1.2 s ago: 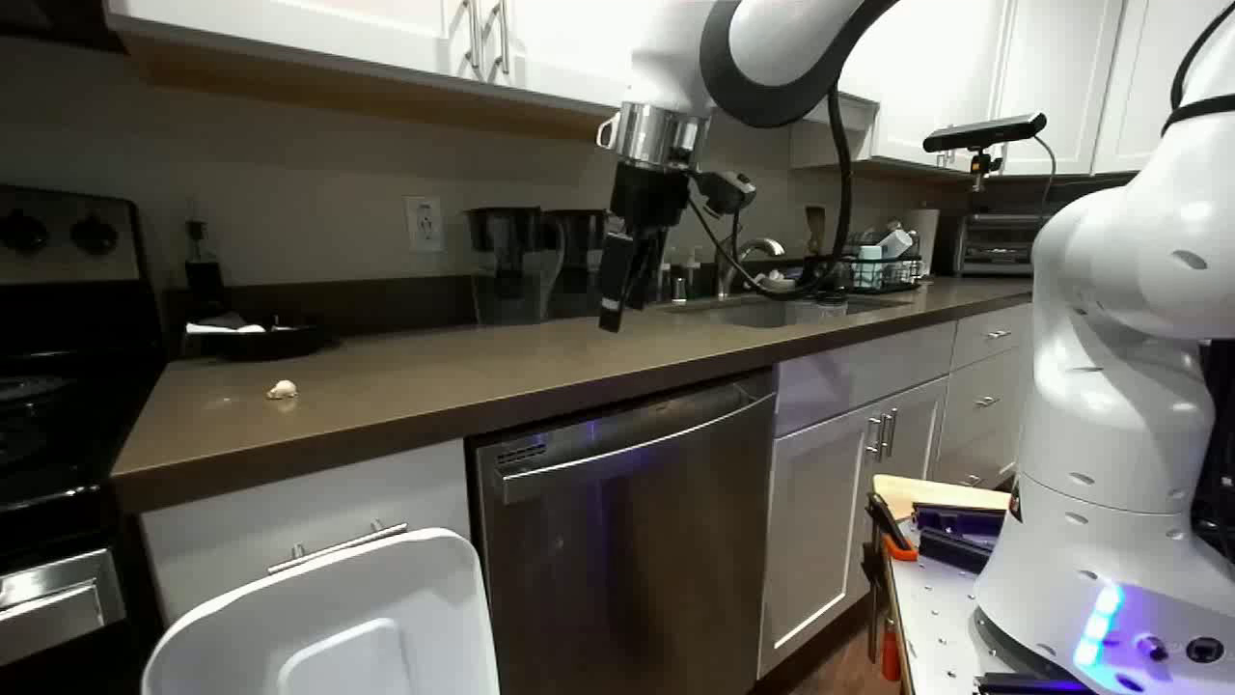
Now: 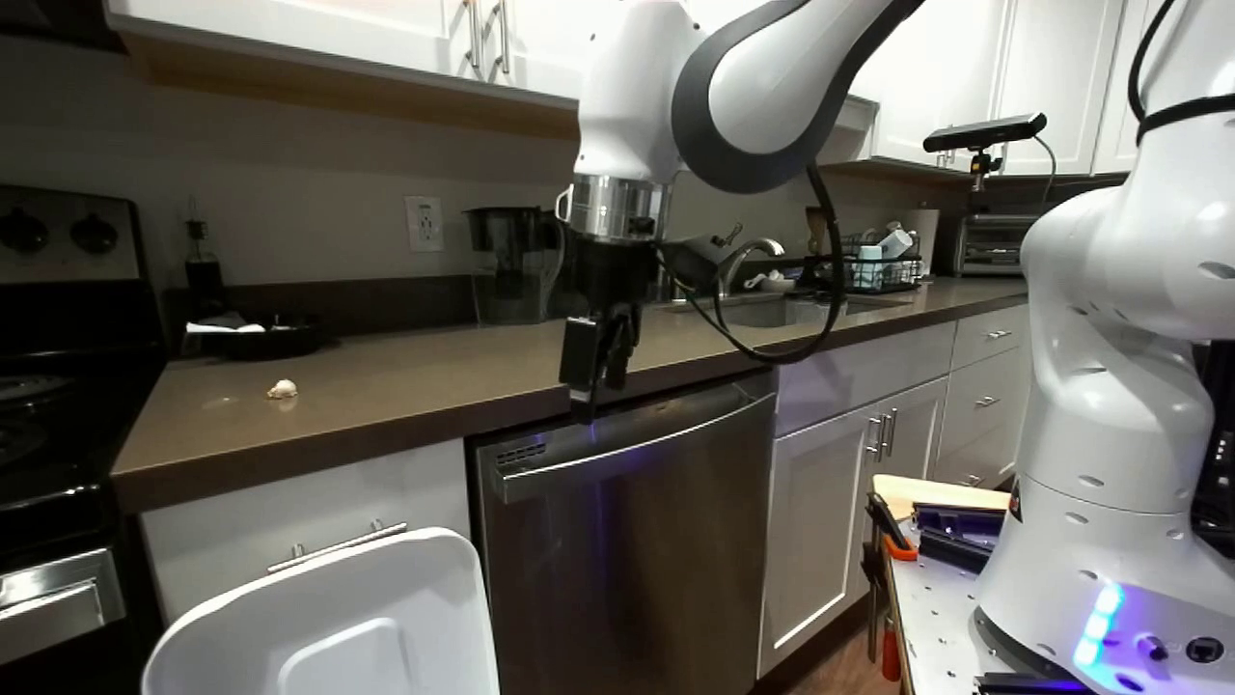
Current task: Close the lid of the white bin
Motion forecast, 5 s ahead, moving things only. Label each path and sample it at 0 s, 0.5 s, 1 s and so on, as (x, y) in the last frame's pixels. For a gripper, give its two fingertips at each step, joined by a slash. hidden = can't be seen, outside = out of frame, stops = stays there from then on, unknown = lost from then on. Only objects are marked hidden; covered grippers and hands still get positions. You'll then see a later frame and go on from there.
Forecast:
black robot gripper: (581, 421)/(614, 386) (510, 465)/(551, 432) (440, 510)/(488, 479) (409, 509)/(434, 497) (387, 537)/(397, 534) (363, 570)/(373, 566) (351, 573)/(362, 567) (353, 537)/(364, 534) (373, 557)/(383, 551) outside outside

